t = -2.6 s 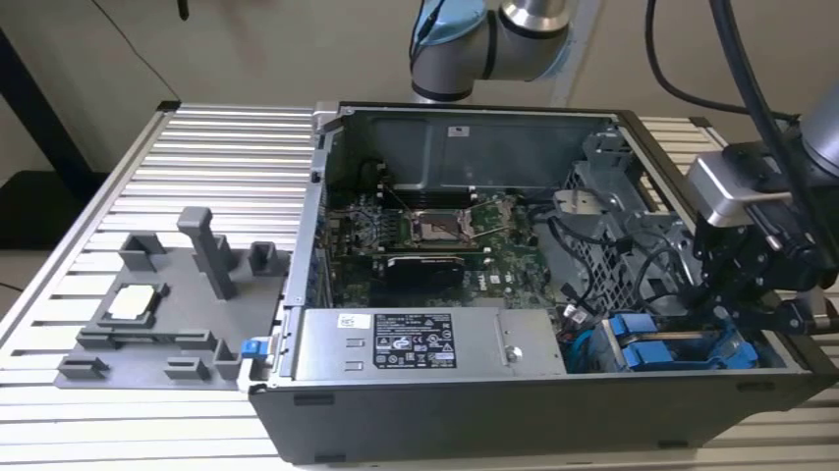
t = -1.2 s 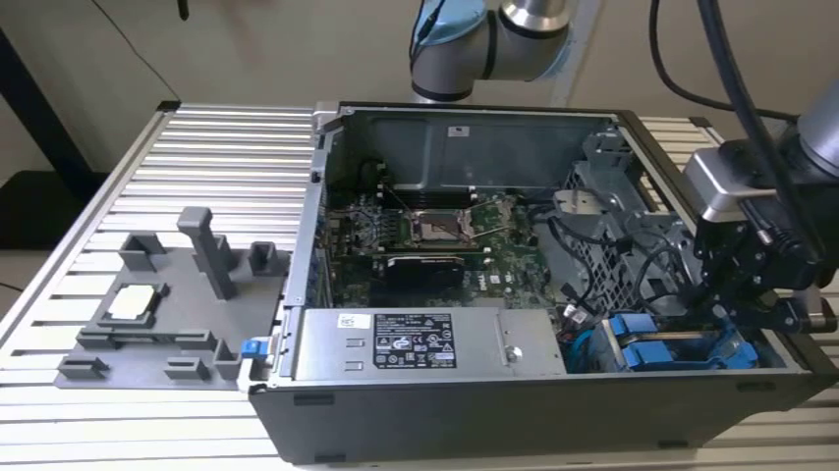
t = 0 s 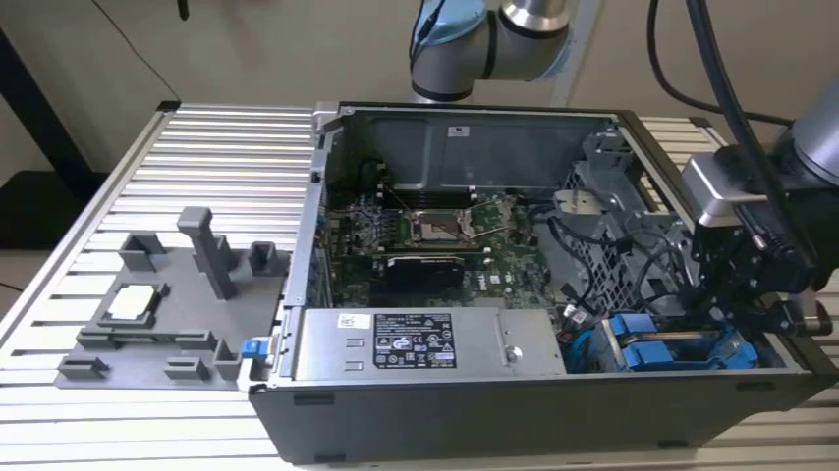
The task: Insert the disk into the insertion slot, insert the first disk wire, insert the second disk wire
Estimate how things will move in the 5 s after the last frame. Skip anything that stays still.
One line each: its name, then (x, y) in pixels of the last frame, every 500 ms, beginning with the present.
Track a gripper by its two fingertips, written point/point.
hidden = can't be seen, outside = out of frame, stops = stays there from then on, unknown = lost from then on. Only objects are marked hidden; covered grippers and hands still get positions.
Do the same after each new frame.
gripper: (698, 307)/(703, 316) (697, 308)/(702, 317) (696, 308)/(702, 318) (696, 309)/(701, 318) (696, 309)/(701, 318) (695, 309)/(700, 319) (693, 306)/(702, 323) (694, 306)/(703, 322) (696, 303)/(705, 320) (701, 298)/(710, 314) (708, 289)/(719, 306)

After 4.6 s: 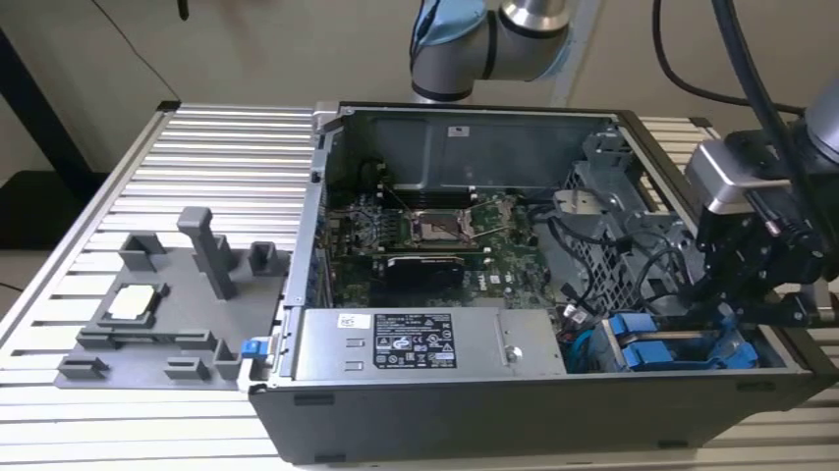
gripper: (702, 296)/(712, 313) (711, 286)/(721, 303) (725, 270)/(736, 287) (730, 264)/(741, 282) (725, 259)/(737, 276) (714, 246)/(724, 262) (702, 234)/(711, 249) (691, 224)/(700, 239) (680, 220)/(689, 234) (663, 223)/(672, 236) (641, 227)/(649, 240)

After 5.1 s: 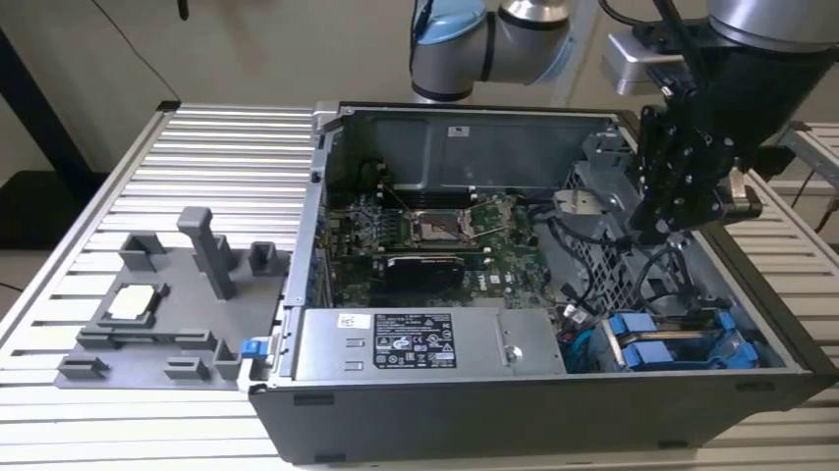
gripper: (638, 227)/(645, 241) (622, 230)/(629, 244) (617, 234)/(624, 248) (614, 236)/(621, 250) (614, 236)/(621, 250) (615, 238)/(622, 252) (615, 239)/(622, 251) (617, 243)/(620, 248) (617, 243)/(620, 248) (617, 243)/(620, 248) (622, 252)/(624, 257)

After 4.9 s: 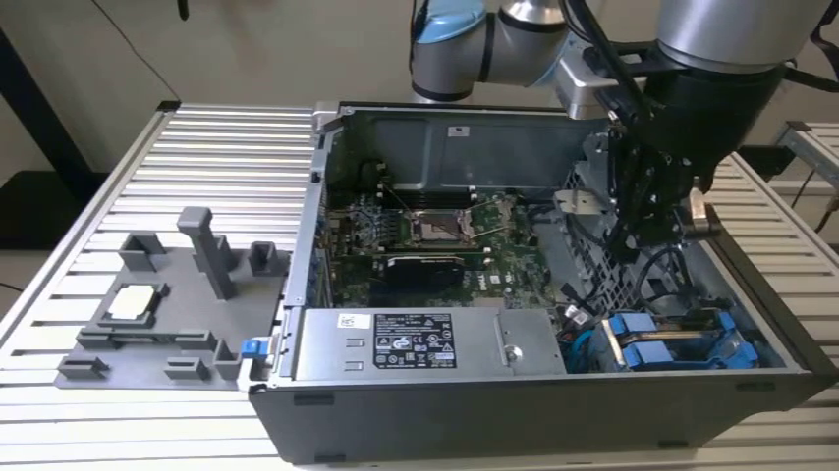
black disk data wire: (589, 247) (595, 251) (602, 253) (608, 256) (615, 258) (621, 259) (627, 260) stops
gripper: (620, 249)/(623, 255) (626, 259)/(629, 265) (637, 271)/(640, 277) (647, 275)/(650, 281) (657, 279)/(661, 285) (667, 284)/(670, 291) (677, 290)/(680, 296) (682, 294)/(685, 301) (678, 283)/(680, 290) stops

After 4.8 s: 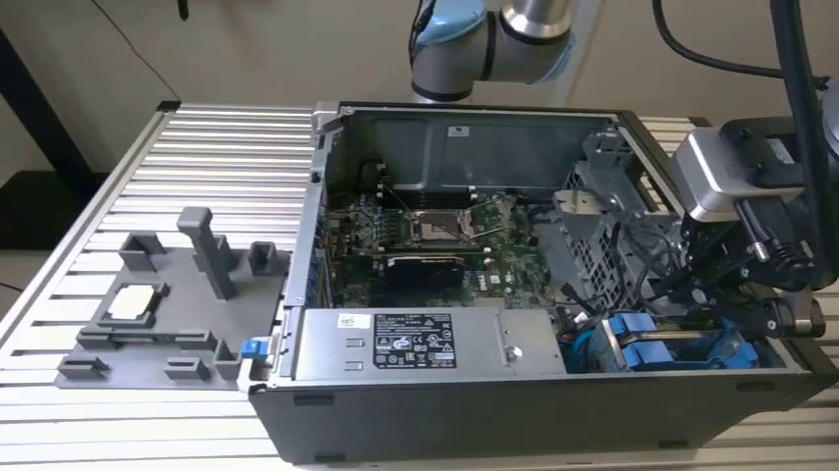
gripper: (680, 286)/(683, 293) (676, 289)/(678, 296) (678, 294)/(681, 301) (678, 299)/(681, 306) (677, 300)/(680, 306) (676, 300)/(679, 306) (676, 297)/(679, 304) (677, 301)/(680, 308) stops

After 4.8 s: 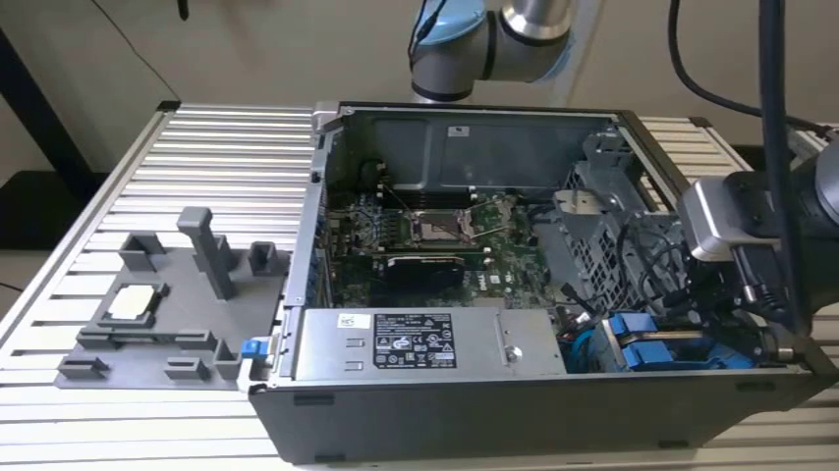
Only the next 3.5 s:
gripper: (679, 305)/(681, 311) (679, 306)/(681, 313) (677, 310)/(679, 316) (676, 311)/(678, 318) (676, 311)/(678, 319) (679, 302)/(683, 318) (691, 288)/(696, 304) (698, 280)/(703, 296)

